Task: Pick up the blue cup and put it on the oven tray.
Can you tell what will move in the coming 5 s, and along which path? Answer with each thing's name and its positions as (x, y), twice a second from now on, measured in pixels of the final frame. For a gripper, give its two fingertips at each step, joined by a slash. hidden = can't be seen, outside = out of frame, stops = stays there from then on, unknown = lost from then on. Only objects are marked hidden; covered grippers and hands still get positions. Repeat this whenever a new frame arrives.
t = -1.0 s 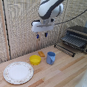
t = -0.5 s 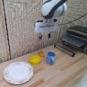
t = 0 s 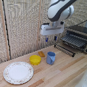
blue cup: (51, 58) (51, 58) (51, 58) (51, 58) (51, 58) (51, 58) (50, 57) (49, 50) (48, 41) (54, 33) (61, 27)
gripper: (55, 39)/(48, 40) (59, 43)/(52, 44) (61, 48)/(53, 49) (61, 54)/(53, 55) (60, 57)/(52, 58) (58, 56)/(52, 57) (55, 56)/(55, 56) (54, 49)/(54, 49) (53, 41)/(52, 41) (57, 32)/(57, 32) (66, 27)/(65, 27)

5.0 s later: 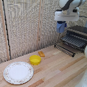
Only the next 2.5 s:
blue cup: (61, 27) (67, 28) (70, 30) (71, 33) (72, 37) (72, 37)
gripper: (66, 27)/(65, 27) (72, 28)/(72, 28) (76, 30)/(76, 30) (78, 33)/(78, 33) (78, 37)/(77, 37) (78, 37)/(77, 36)

